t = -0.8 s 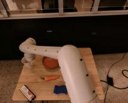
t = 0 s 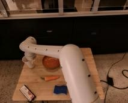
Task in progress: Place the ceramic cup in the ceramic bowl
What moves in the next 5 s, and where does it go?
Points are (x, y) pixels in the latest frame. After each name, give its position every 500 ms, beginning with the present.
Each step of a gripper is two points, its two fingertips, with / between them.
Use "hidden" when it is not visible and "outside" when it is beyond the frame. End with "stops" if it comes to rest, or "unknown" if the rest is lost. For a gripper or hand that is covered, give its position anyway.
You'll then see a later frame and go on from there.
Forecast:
white ceramic cup: (28, 62) (31, 61) (33, 60) (34, 59) (36, 58) (38, 57) (40, 57) (41, 56) (43, 56) (43, 56) (46, 59)
robot's right gripper: (31, 65)/(30, 64) (34, 64)/(33, 63) (35, 62)/(35, 62) (36, 61)/(36, 60) (38, 63)/(34, 59) (40, 60)/(39, 59) (43, 59)/(42, 58) (44, 59)/(43, 59) (46, 60)/(44, 59) (48, 61)/(43, 57) (50, 62)/(43, 55)

